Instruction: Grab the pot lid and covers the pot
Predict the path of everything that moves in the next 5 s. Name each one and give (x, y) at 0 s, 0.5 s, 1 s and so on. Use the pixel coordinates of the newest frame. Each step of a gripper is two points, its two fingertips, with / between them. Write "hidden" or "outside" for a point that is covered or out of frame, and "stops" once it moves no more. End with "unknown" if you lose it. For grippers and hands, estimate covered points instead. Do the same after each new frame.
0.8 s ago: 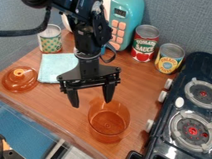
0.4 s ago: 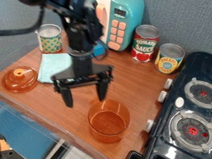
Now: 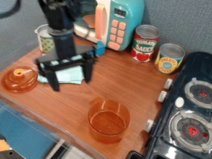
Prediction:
transparent orange pot lid: (20, 79) (20, 79) (20, 79) (20, 79) (20, 79) (17, 78) (14, 77) (17, 74) (43, 66) (76, 83) (114, 117)
black robot gripper: (57, 91)/(87, 83) (19, 78)/(48, 66) (5, 78)/(26, 67) (0, 82)/(20, 70) (7, 79)/(26, 67) (7, 78)/(23, 69) (7, 78)/(20, 70) (12, 75)/(23, 69) (36, 66)/(48, 59) (69, 83)/(83, 78) (108, 117)/(124, 115)

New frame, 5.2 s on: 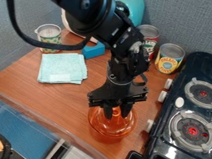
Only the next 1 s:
transparent orange pot lid: (115, 119) (110, 117) (108, 114)
transparent orange pot: (109, 120) (108, 118) (106, 116)
black robot gripper: (109, 119)/(124, 118) (105, 117)/(120, 115) (103, 113)/(117, 111)

